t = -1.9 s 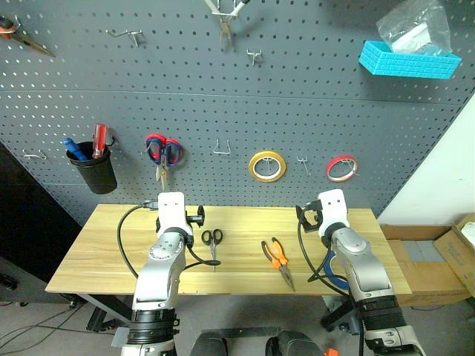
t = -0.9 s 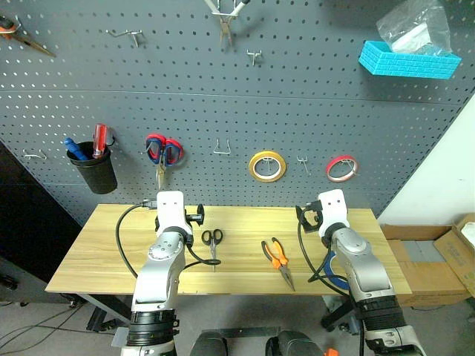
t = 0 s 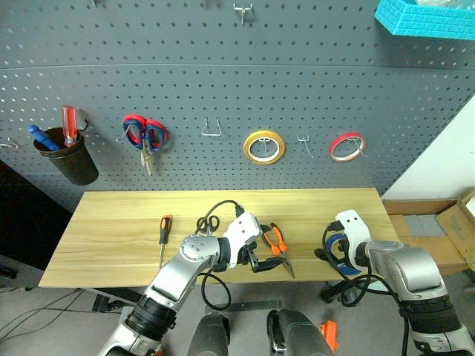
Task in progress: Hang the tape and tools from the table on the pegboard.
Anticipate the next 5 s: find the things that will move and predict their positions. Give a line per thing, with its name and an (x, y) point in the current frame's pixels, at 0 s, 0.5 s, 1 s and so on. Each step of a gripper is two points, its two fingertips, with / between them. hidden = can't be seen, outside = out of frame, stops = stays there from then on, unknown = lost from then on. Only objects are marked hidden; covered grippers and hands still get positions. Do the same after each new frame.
blue tape roll: (344, 254) (345, 245) (346, 240) (353, 231) (336, 206) (324, 168) (320, 146) (319, 145) (307, 139) (312, 139) (316, 139)
orange-handled pliers: (278, 247) (278, 241) (278, 237) (278, 235) stops
small black-handled scissors: (209, 232) (206, 225) (205, 221) (203, 220) (203, 220) (205, 219) (206, 219) (209, 218) (204, 217) stops
orange and black screwdriver: (163, 240) (160, 236) (157, 233) (155, 232) (154, 232) (156, 231) (156, 231) (159, 229) (155, 230) stops
left gripper: (271, 228)/(286, 259) (279, 232)/(292, 264) (285, 232)/(298, 265) (285, 221)/(301, 253) (267, 201)/(287, 222) (245, 211)/(266, 226) (246, 208)/(269, 224) (249, 213)/(272, 229) (221, 239)/(247, 254) (207, 251)/(235, 266) (205, 254)/(234, 268)
right gripper: (315, 251)/(344, 242) (318, 251)/(345, 242) (329, 249)/(345, 243) (340, 241)/(347, 237) (328, 228)/(332, 220) (318, 193)/(320, 184) (315, 171)/(317, 162) (314, 187)/(323, 160) (289, 226)/(312, 208) (272, 234)/(298, 221) (267, 231)/(292, 221)

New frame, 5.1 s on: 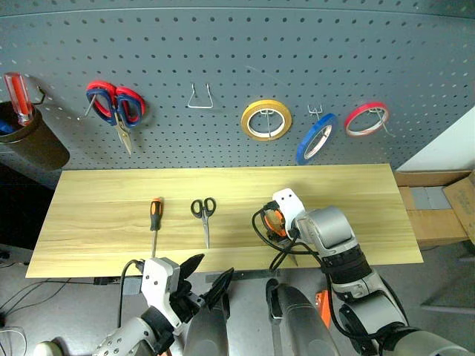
blue tape roll: (316, 139) (316, 139) (319, 139) (319, 140) (321, 141) (322, 140) (325, 140) (328, 140) (330, 140) (326, 140) (320, 138)
orange-handled pliers: (280, 233) (279, 234) (281, 234) (256, 177) (225, 90) (221, 37) (219, 26) (213, 52) (207, 79) (211, 85) (204, 86)
orange and black screwdriver: (155, 227) (155, 227) (156, 227) (156, 227) (158, 226) (159, 225) (161, 224) (162, 223) (164, 223) (162, 224) (158, 225)
left gripper: (205, 254)/(234, 268) (204, 253)/(234, 267) (206, 249)/(236, 263) (181, 221)/(213, 230) (158, 192)/(192, 196) (159, 195)/(191, 197) (158, 196)/(191, 199) (159, 199)/(192, 201) (159, 202)/(193, 203) (172, 220)/(208, 218) (182, 226)/(219, 223)
right gripper: (267, 231)/(291, 221) (266, 225)/(286, 221) (270, 224)/(287, 220) (241, 167)/(268, 154) (205, 80)/(243, 55) (196, 20)/(238, 0) (192, 8)/(237, 6) (200, 50)/(241, 33) (208, 92)/(246, 61) (261, 172)/(283, 171) (276, 233)/(288, 282)

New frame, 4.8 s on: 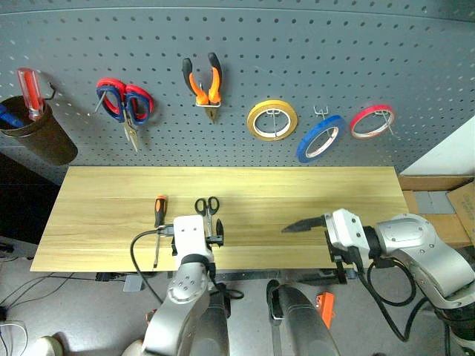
orange-handled pliers: (205, 87) (202, 85) (199, 86) (196, 86) (194, 87) (196, 86) (198, 85) (201, 84) stops
small black-handled scissors: (208, 216) (206, 215) (204, 216) (202, 216) (200, 217) (165, 181) (131, 146) (102, 119) (91, 124) (97, 131) (114, 139)
left gripper: (180, 222)/(219, 219) (186, 231)/(218, 229) (190, 231)/(213, 230) (195, 231)/(208, 231) (198, 231)/(203, 231) (164, 200)/(171, 200) (130, 168)/(139, 168) (101, 141)/(112, 141) (93, 146)/(103, 144) (99, 152)/(109, 150) (115, 160)/(124, 158)
right gripper: (281, 231)/(292, 281) (269, 234)/(281, 283) (271, 225)/(277, 269) (273, 216)/(273, 255) (275, 208)/(269, 243) (266, 178)/(273, 190) (257, 147)/(276, 137) (247, 119)/(276, 93) (247, 112)/(275, 87) stops

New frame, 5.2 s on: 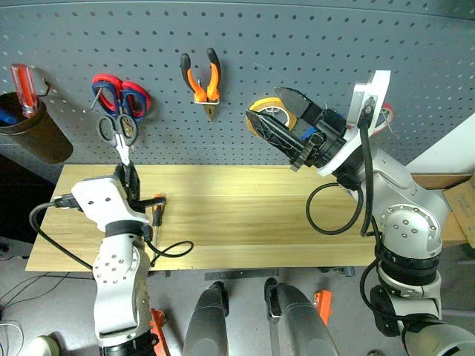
orange-handled pliers: (203, 84) (203, 84) (203, 84) (203, 84) (203, 84) (203, 84) (203, 84) (202, 83) (206, 82) (197, 79) (193, 77)
small black-handled scissors: (121, 142) (121, 139) (109, 129) (97, 120) (102, 123) (112, 120) (114, 112) (115, 113) (116, 111) (110, 110) (104, 110)
left gripper: (122, 163)/(130, 162) (122, 159)/(130, 157) (110, 151)/(119, 149) (99, 142)/(108, 140) (104, 144)/(113, 142) (108, 141)/(125, 139) (95, 145)/(140, 143) (106, 198)/(149, 195) (122, 210)/(162, 206) (138, 212)/(164, 210) (148, 211)/(156, 211)
right gripper: (246, 111)/(275, 88) (246, 113)/(275, 89) (247, 115)/(276, 91) (248, 116)/(277, 93) (248, 116)/(278, 93) (249, 116)/(278, 92) (246, 125)/(274, 100) (230, 174)/(252, 142) (208, 209)/(225, 171) stops

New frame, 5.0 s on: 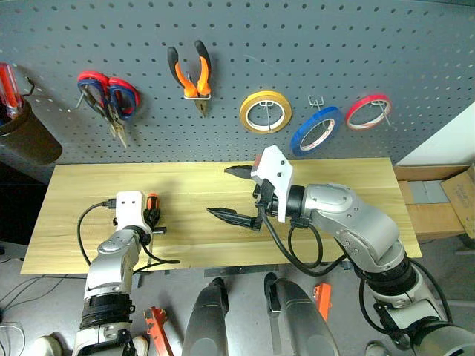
blue tape roll: (316, 131) (319, 133) (328, 135) (330, 136) (330, 136) (328, 135) (329, 136) (331, 136) (328, 135) (323, 139) (320, 145)
orange-handled pliers: (193, 77) (195, 78) (205, 78) (212, 77) (214, 78) (213, 78) (217, 77) (222, 78) (219, 79) (217, 85) (219, 93)
small black-handled scissors: (104, 110) (107, 111) (117, 106) (122, 105) (124, 105) (123, 105) (131, 101) (137, 100) (135, 102) (136, 108) (142, 116)
orange and black screwdriver: (151, 223) (137, 174) (35, 74) hidden hidden hidden (21, 84) (30, 80) (30, 82) (33, 89) (43, 96)
left gripper: (148, 211)/(156, 211) (131, 163)/(145, 162) (15, 61)/(44, 61) (0, 33)/(0, 30) (0, 48)/(0, 43) (0, 59)/(4, 51) (0, 58)/(16, 42) (142, 156)/(188, 152) (165, 212)/(205, 208) (164, 206)/(203, 202) (163, 207)/(203, 204)
right gripper: (206, 209)/(224, 171) (218, 154)/(244, 122) (212, 108)/(240, 86) (209, 105)/(237, 82) (208, 109)/(238, 86) (211, 113)/(241, 90) (215, 119)/(244, 93) (263, 174)/(295, 154) (295, 185)/(328, 176) (300, 187)/(332, 182) (299, 188)/(331, 184)

